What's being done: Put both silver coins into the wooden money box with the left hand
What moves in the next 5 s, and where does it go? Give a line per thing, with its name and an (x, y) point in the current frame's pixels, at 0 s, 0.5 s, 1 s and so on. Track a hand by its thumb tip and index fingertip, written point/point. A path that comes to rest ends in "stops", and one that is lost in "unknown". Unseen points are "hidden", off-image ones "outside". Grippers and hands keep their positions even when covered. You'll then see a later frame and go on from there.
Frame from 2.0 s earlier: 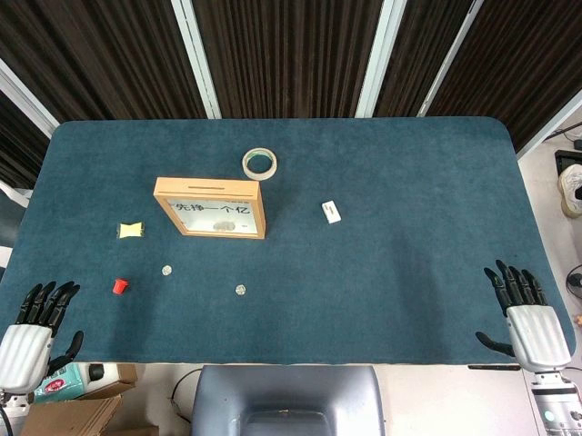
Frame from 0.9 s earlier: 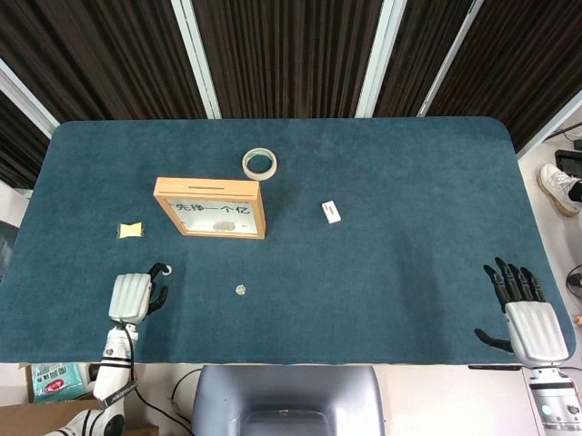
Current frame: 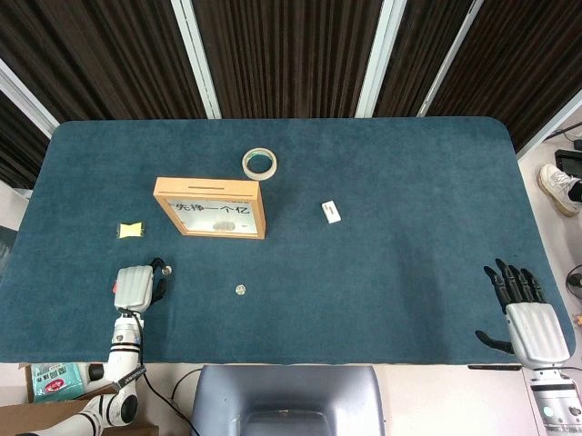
silver coin: (166, 270) (166, 270) (166, 270) (166, 270) (164, 271) (163, 270) (163, 268) (163, 259) (161, 221) (195, 186) (202, 181)
left robot hand: (164, 280)/(165, 268) (164, 277)/(166, 268) (166, 275)/(169, 269) (165, 275)/(167, 269) (164, 274)/(164, 269) (163, 273)/(163, 267) (163, 270)/(163, 266) (163, 261)/(163, 256) (161, 223)/(161, 219) (195, 187)/(196, 183) (202, 183)/(202, 179)
right robot hand: (476, 332)/(485, 267) (477, 332)/(486, 267) (478, 332)/(488, 267) (479, 332)/(489, 266) (479, 332)/(489, 267) (478, 332)/(488, 266) (478, 332)/(488, 267) (476, 332)/(484, 267) (476, 331)/(485, 266) (482, 329)/(492, 264) (484, 327)/(496, 262)

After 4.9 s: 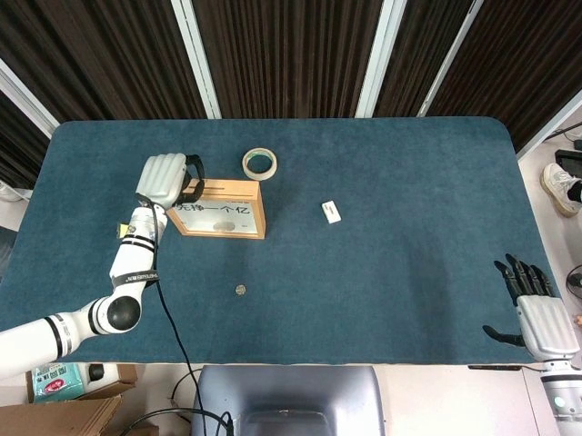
silver coin: (201, 180) (204, 184) (205, 186) hidden (236, 227) stops
left robot hand: (201, 182)/(202, 178) (204, 186)/(204, 183) (204, 187)/(205, 183) (203, 192)/(208, 186) (207, 227)/(215, 210) (203, 273)/(209, 255) (213, 302)/(218, 287) (229, 304)/(234, 290) (237, 299)/(242, 287) stops
right robot hand: (484, 327)/(496, 262) (485, 327)/(497, 262) (485, 326)/(497, 261) (484, 327)/(495, 261) (479, 330)/(488, 264) (473, 335)/(479, 270) (473, 337)/(479, 271) (478, 336)/(488, 269) (486, 335)/(499, 267) (489, 335)/(505, 267) (489, 335)/(504, 267)

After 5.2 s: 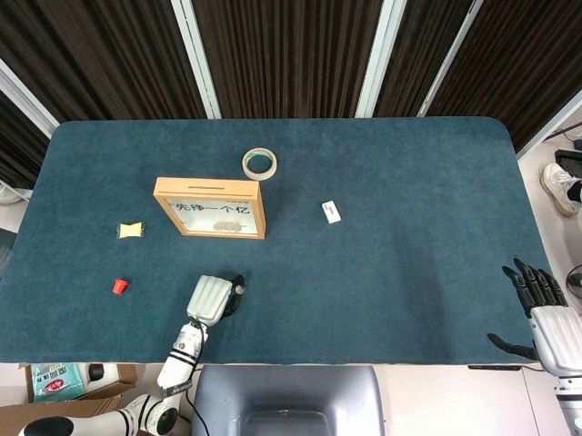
silver coin: (240, 290) (239, 290) (237, 290) (236, 289) (226, 277) (192, 232) (185, 184) (197, 178) (202, 183) hidden hidden
left robot hand: (238, 295)/(243, 287) (237, 294)/(240, 288) (236, 294)/(238, 287) (235, 291)/(237, 286) (225, 278)/(227, 274) (191, 234)/(192, 229) (184, 185)/(185, 181) (196, 180)/(197, 175) (201, 185)/(202, 181) stops
right robot hand: (488, 335)/(504, 267) (487, 335)/(503, 267) (486, 335)/(501, 268) (487, 335)/(501, 268) (487, 335)/(501, 268) (482, 335)/(494, 267) (478, 332)/(490, 264) (486, 331)/(501, 263) (488, 331)/(502, 264) (489, 331)/(504, 264) (491, 331)/(507, 264)

